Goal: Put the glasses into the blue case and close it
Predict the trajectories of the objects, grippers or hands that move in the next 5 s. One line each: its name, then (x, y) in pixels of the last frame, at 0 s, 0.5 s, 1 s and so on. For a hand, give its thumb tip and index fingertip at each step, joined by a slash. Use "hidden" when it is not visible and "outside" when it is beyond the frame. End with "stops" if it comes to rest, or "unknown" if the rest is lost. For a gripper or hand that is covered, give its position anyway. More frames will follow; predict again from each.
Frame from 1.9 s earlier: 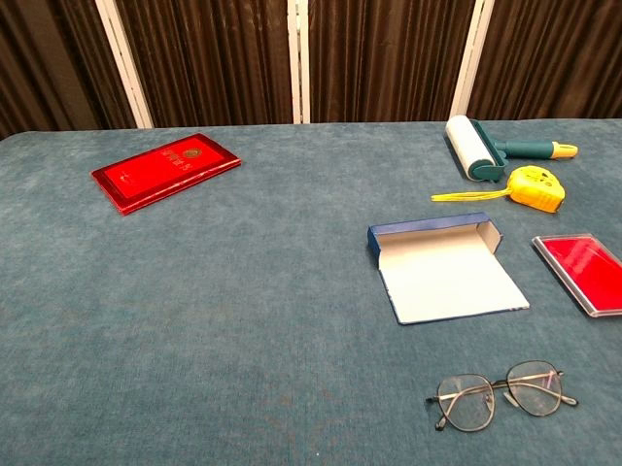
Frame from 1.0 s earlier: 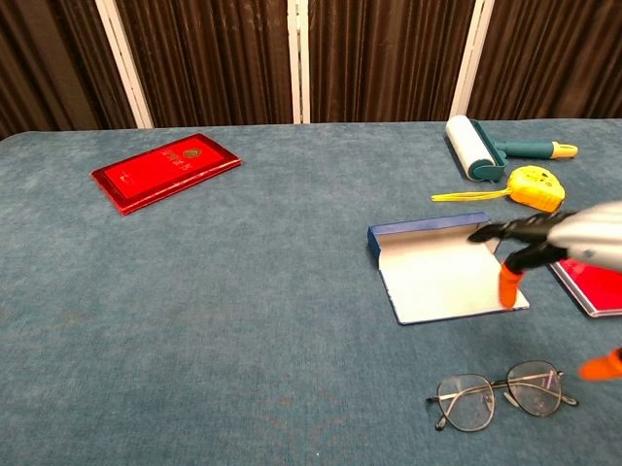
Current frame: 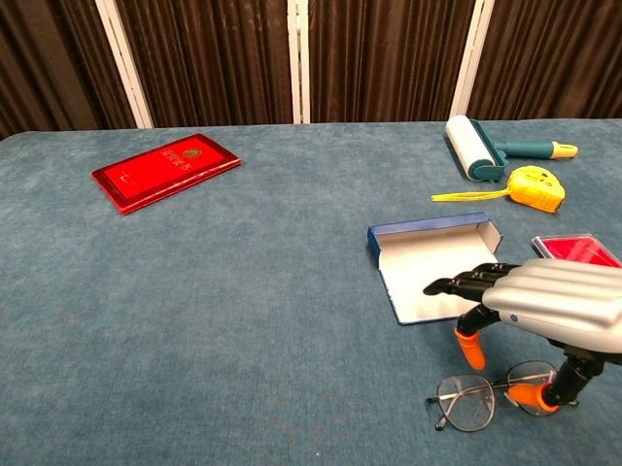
wire-frame glasses: (501, 395) (501, 395) (505, 393) (502, 385) (471, 290) (447, 256) (442, 251) (443, 244) (441, 249) (441, 249) (437, 244)
five-fingered robot hand: (509, 392)/(480, 368) (502, 394)/(485, 374) (502, 388)/(497, 377) (502, 380)/(501, 374) (472, 284)/(471, 279) (446, 250)/(444, 245) (440, 245)/(438, 240) (441, 237)/(439, 231) (444, 241)/(397, 176) (438, 251)/(384, 175) (429, 231)/(384, 153)

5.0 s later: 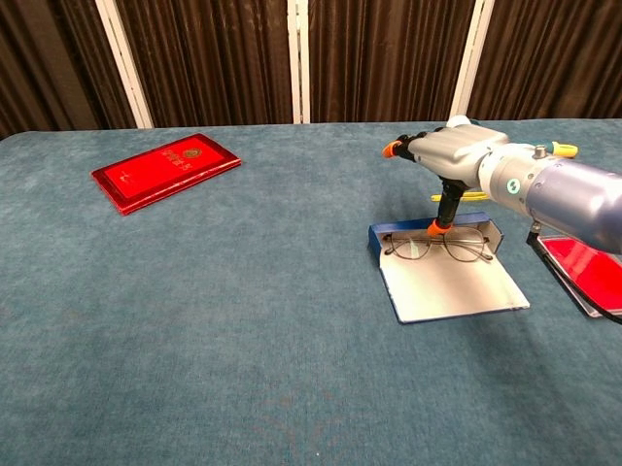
wire-frame glasses: (437, 244) (437, 244) (437, 244) (437, 244) (437, 244) (437, 243) (435, 242) (426, 232) (424, 232) (422, 243) (421, 279)
blue glasses case: (445, 266) (445, 265) (445, 265) (445, 265) (445, 265) (444, 264) (442, 262) (428, 241) (424, 237) (423, 249) (432, 278)
five-fingered robot hand: (429, 231)/(384, 153) (432, 235)/(379, 150) (500, 287)/(421, 206) (491, 317)/(411, 242) (488, 316)/(411, 246) (484, 317)/(410, 252) (482, 315)/(417, 257) (460, 278)/(421, 249) (454, 271)/(419, 243) (447, 266)/(440, 256) (472, 266)/(465, 259)

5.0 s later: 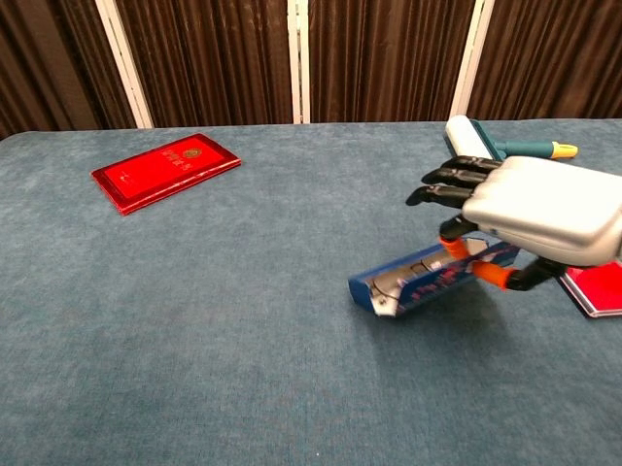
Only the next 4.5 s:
wire-frame glasses: (421, 279) (433, 311) (427, 313) hidden hidden hidden hidden hidden hidden hidden
blue glasses case: (432, 278) (442, 312) (432, 312) (423, 310) (419, 309) (419, 309) (419, 309) (424, 311) (428, 310) (430, 308)
five-fingered robot hand: (472, 266)/(465, 259) (485, 299)/(476, 292) (464, 291)/(450, 282) (445, 286)/(422, 276) (450, 295)/(379, 238) (479, 324)/(374, 245) (476, 341)/(370, 271) (456, 333)/(386, 284) (469, 331)/(388, 272) (544, 270)/(451, 166)

